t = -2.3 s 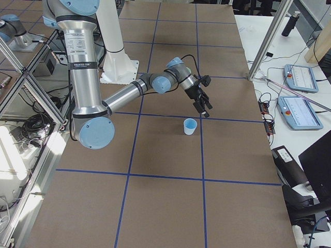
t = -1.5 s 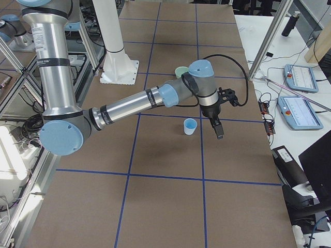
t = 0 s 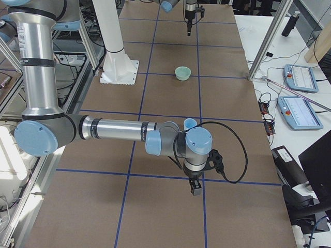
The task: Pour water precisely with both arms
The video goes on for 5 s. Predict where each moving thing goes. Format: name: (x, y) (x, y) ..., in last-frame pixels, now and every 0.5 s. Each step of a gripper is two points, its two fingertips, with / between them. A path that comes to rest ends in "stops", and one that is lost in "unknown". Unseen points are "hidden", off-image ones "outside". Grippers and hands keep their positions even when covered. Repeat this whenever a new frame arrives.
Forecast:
light green bowl: (183, 73) (183, 73) (183, 73) (183, 73) (183, 73) (183, 73) (183, 73) (185, 61) (187, 48) (189, 35) (190, 25)
robot's left gripper: (189, 30)/(188, 36) (184, 48)/(184, 54) (182, 58)/(182, 65) (183, 64)/(183, 69) (182, 67)/(182, 70) (182, 69)/(182, 69) (182, 68)/(182, 68) (184, 63)/(184, 63) (187, 48)/(187, 48) (189, 30)/(189, 30) (190, 21)/(190, 21)

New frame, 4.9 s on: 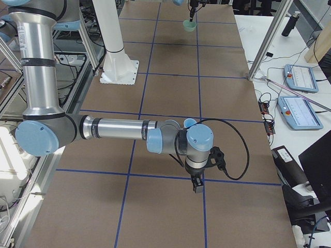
robot's left gripper: (190, 22)/(190, 22) (190, 18)/(190, 18) (189, 19)/(189, 19) (189, 20)/(189, 20) (189, 20)/(189, 21) (190, 20)/(189, 22) (192, 18)/(190, 21) (196, 4)/(194, 7) outside outside outside
robot's right gripper: (190, 170)/(195, 189) (190, 169)/(196, 188) (191, 169)/(196, 188) (191, 169)/(197, 188) (191, 169)/(197, 188) (191, 169)/(197, 188) (192, 168)/(197, 187) (192, 167)/(198, 186) (194, 164)/(199, 183) (194, 163)/(200, 181) (194, 162)/(200, 180)

